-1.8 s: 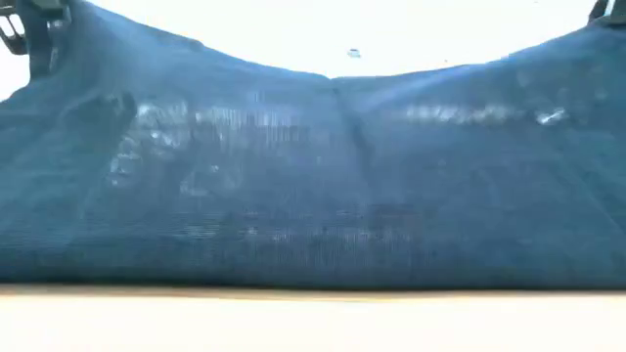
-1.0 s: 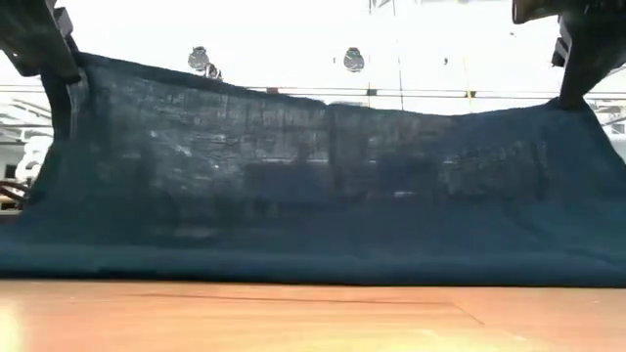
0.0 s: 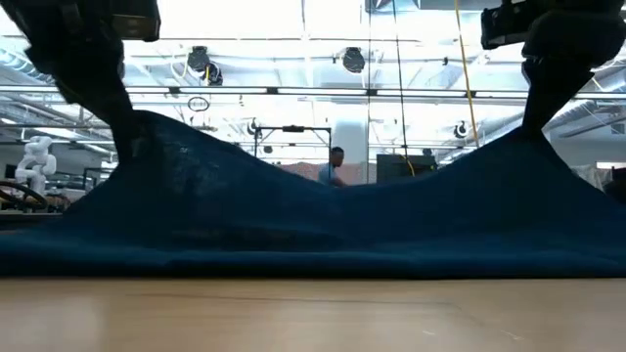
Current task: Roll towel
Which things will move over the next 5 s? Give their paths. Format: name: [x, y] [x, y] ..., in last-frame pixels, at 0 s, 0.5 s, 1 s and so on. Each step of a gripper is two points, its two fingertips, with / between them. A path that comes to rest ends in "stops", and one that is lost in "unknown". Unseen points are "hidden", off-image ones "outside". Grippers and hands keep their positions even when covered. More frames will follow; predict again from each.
dark blue towel: [328, 217] [346, 223] [365, 229] [377, 233] [377, 233] [326, 249] [313, 253] stops
robot's left gripper: [138, 135]/[139, 135] [139, 142]/[139, 141] [140, 144]/[140, 141] [100, 151]/[110, 143] [116, 159]/[125, 150] [115, 162]/[124, 152] [110, 159]/[120, 146] [110, 160]/[119, 147] [108, 160]/[117, 148] [103, 161]/[111, 148] [97, 162]/[103, 150]
robot's right gripper: [526, 147]/[526, 147] [525, 147]/[525, 147] [525, 147]/[525, 147] [522, 147]/[522, 147] [513, 149]/[513, 149] [527, 152]/[531, 148] [541, 155]/[557, 158] [527, 224]/[553, 231] [511, 243]/[533, 248] [517, 249]/[522, 251] [513, 237]/[513, 237]

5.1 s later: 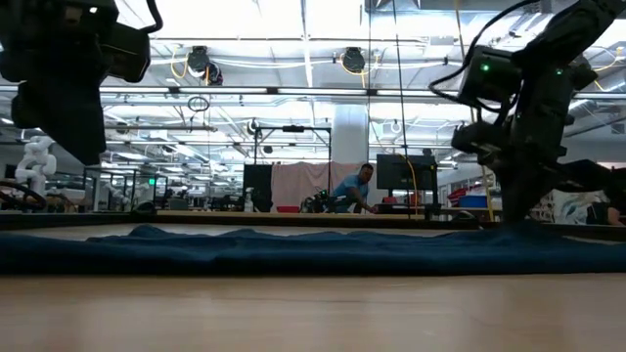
dark blue towel: [313, 251] [317, 250] [317, 250] [315, 250] [308, 249] [301, 249] [291, 251] [284, 253] stops
robot's left gripper: [93, 163]/[99, 150] [92, 164]/[97, 152] [93, 164]/[97, 152] [93, 164]/[97, 152] [101, 162]/[104, 152] [147, 214]/[146, 209] [128, 248]/[126, 245] [124, 206]/[122, 195] [57, 128]/[64, 94] [83, 58]/[93, 28] [123, 147]/[133, 119]
robot's right gripper: [510, 232]/[511, 232] [507, 224]/[509, 225] [502, 222]/[512, 226] [504, 223]/[505, 224] [490, 219]/[490, 219] [477, 213]/[477, 213] [477, 212]/[482, 213] [463, 189]/[478, 196] [433, 213]/[434, 213] [446, 125]/[447, 126] [514, 152]/[515, 153]

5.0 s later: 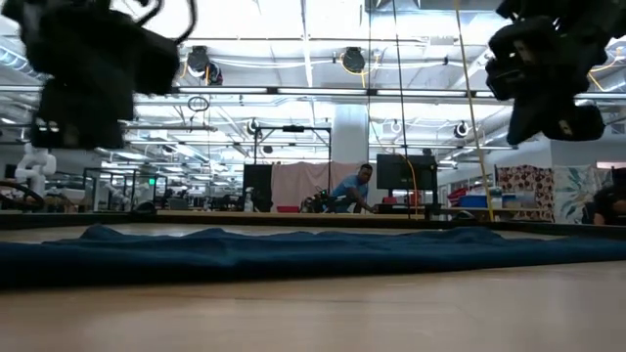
dark blue towel: [284, 253] [291, 252] [326, 254] [345, 255] [340, 253] [337, 252] [338, 252] [346, 251] [353, 248] [346, 245] [316, 245]
robot's left gripper: [123, 147]/[133, 119] [130, 271]/[132, 262] [129, 259]/[125, 261] [131, 228]/[126, 232] [180, 159]/[175, 154] [242, 201]/[247, 186] [168, 252]/[175, 244] [182, 256]/[182, 254] [235, 229]/[233, 234] [305, 172]/[311, 162] [216, 252]/[211, 256]
robot's right gripper: [514, 152]/[515, 153] [511, 199]/[512, 200] [532, 284]/[532, 284] [527, 292]/[527, 292] [561, 130]/[563, 130] [485, 142]/[485, 142] [490, 220]/[491, 221] [501, 263]/[502, 263] [490, 234]/[491, 235] [511, 252]/[511, 252] [487, 268]/[488, 268]

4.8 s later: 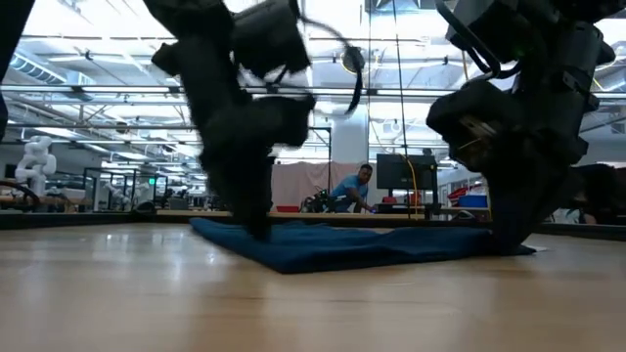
dark blue towel: [344, 245] [275, 244] [205, 242] [191, 242] [191, 242] [191, 242] [190, 243] [187, 244] [186, 245] [189, 247] [197, 241]
robot's left gripper: [258, 242]/[263, 240] [202, 195]/[198, 192] [316, 94]/[317, 66] [318, 193]/[323, 187] [279, 227]/[274, 234] [274, 251]/[267, 264] [272, 256]/[270, 259] [278, 239]/[278, 238] [288, 231]/[286, 225] [292, 227]/[291, 220] [310, 201]/[310, 200]
robot's right gripper: [501, 266]/[502, 267] [460, 195]/[461, 196] [453, 188]/[454, 189] [469, 199]/[469, 200] [464, 198]/[465, 199] [463, 197]/[463, 197] [463, 196]/[463, 197] [383, 112]/[384, 113] [395, 205]/[396, 208] [345, 239]/[346, 241] [380, 274]/[381, 275]

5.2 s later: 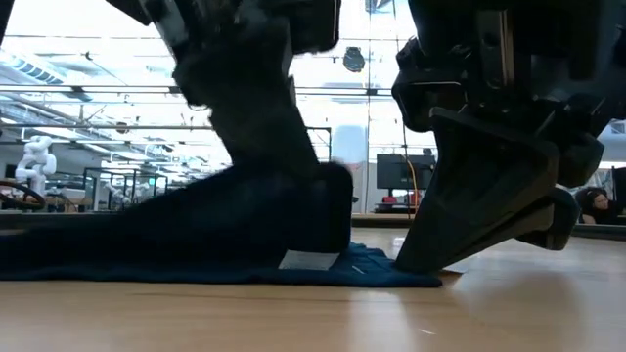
dark blue towel: [201, 237] [205, 196] [205, 194] [215, 203] [215, 199] [217, 199] [220, 200] [222, 204] [223, 205] [223, 207] [223, 213]
robot's left gripper: [315, 167]/[315, 166] [353, 54]/[353, 53] [366, 42]/[366, 42] [362, 58]/[362, 58] [367, 46]/[367, 46] [376, 35]/[376, 35] [357, 47]/[363, 21] [159, 63]/[165, 26] [20, 53]/outside outside outside
robot's right gripper: [398, 292]/[399, 293] [399, 293]/[400, 294] [404, 299]/[404, 300] [451, 185]/[451, 187] [396, 25]/[402, 70] [374, 53]/[372, 73] [373, 65]/[373, 66] [371, 81]/[371, 81] [379, 82]/[379, 82] [380, 87]/[380, 87] [387, 97]/[387, 97]

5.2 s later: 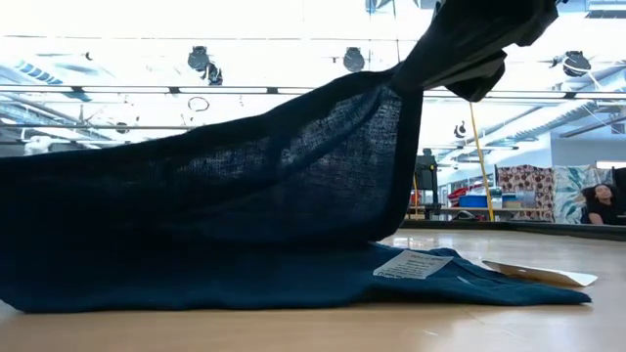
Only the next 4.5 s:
dark blue towel: [223, 215] [223, 215] [227, 218] [233, 221] [258, 233] [283, 245] [298, 262] [313, 284] stops
robot's left gripper: outside outside [36, 261]/[50, 237] [39, 291]/[58, 288] [2, 305]/[3, 308] outside outside outside [151, 178]/[184, 110] [233, 174]/[252, 138]
robot's right gripper: [393, 105]/[393, 105] [394, 105]/[394, 105] [393, 105]/[393, 105] [396, 108]/[396, 108] [458, 125]/[458, 125] [498, 119]/[498, 119] [547, 113]/[540, 119] outside outside outside

